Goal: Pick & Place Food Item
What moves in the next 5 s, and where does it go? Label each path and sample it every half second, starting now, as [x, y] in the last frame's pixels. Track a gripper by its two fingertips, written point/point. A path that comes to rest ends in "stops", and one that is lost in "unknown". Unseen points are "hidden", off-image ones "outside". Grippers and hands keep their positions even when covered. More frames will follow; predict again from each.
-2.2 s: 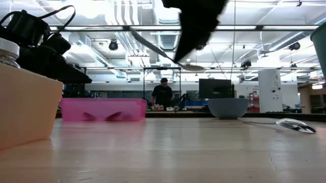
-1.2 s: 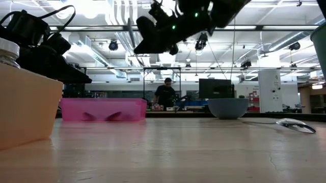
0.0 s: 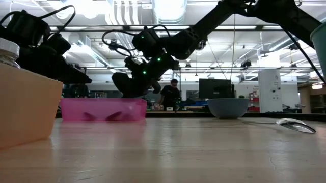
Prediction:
robot's right gripper: [124, 98]/[124, 98] [121, 99]/[124, 99] [118, 92]/[122, 93] [116, 68]/[120, 69] [146, 61]/[149, 62] [195, 75]/[199, 78] [245, 81]/[252, 82] [259, 96]/[268, 97] [265, 113]/[275, 114] [269, 124]/[278, 125] [275, 132]/[280, 132]

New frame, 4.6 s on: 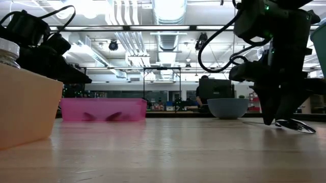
shiny metal spoon: [284, 125] [286, 125] [287, 125] [252, 98] [217, 71] [182, 44] [164, 44] [141, 58] [124, 65] hidden hidden
robot's right gripper: [269, 125]/[278, 126] [277, 132]/[280, 132] [278, 130]/[278, 130] [268, 123]/[270, 123] [221, 82]/[222, 82] [182, 45]/[182, 45] [160, 42]/[161, 42] [139, 57]/[140, 57] [118, 80]/[119, 80] [116, 87]/[117, 87] [113, 88]/[118, 89]

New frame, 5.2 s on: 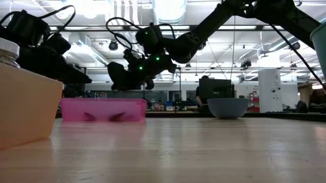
robot's right gripper: [113, 88]/[118, 88] [111, 76]/[116, 77] [125, 61]/[129, 62] [158, 53]/[160, 56] [173, 55]/[174, 58] [197, 25]/[195, 30] [243, 30]/[238, 35] [272, 35]/[264, 40] [277, 34]/[269, 39] [277, 35]/[268, 41] [277, 37]/[268, 42]

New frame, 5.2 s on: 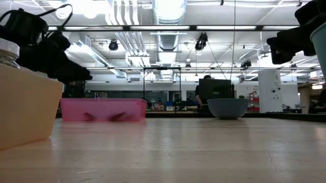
robot's left gripper: [92, 79]/[89, 75] [90, 56]/[82, 49] [86, 46]/[74, 38] stops
robot's right gripper: [277, 37]/[268, 42] [276, 45]/[268, 49] stops

